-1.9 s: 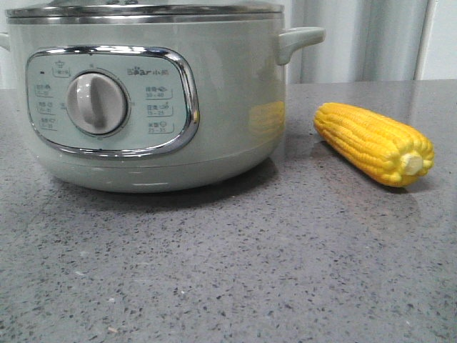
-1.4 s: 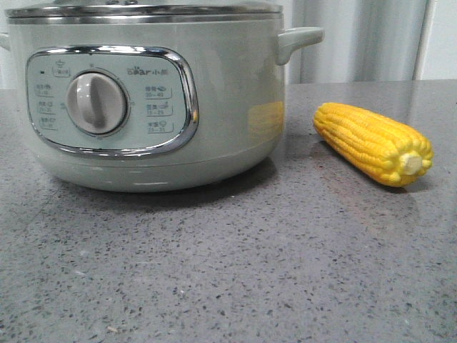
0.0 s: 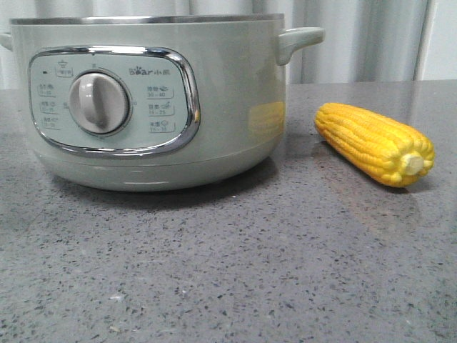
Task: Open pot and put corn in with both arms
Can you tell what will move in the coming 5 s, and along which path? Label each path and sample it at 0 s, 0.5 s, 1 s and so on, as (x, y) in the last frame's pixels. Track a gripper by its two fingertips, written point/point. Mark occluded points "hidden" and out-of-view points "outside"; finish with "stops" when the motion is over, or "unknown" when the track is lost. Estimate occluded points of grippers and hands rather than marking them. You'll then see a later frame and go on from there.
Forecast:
glass pot lid: hidden hidden (9, 153) (13, 161) stops
yellow corn cob: (374, 144) (374, 144) (374, 144) (374, 144) (374, 144) (374, 144) (368, 144) (367, 144) (396, 116) hidden hidden
right gripper: outside outside outside outside outside (408, 89)/(456, 94) (361, 146)/(420, 142) (359, 153)/(418, 144) (399, 126)/(453, 118) outside outside

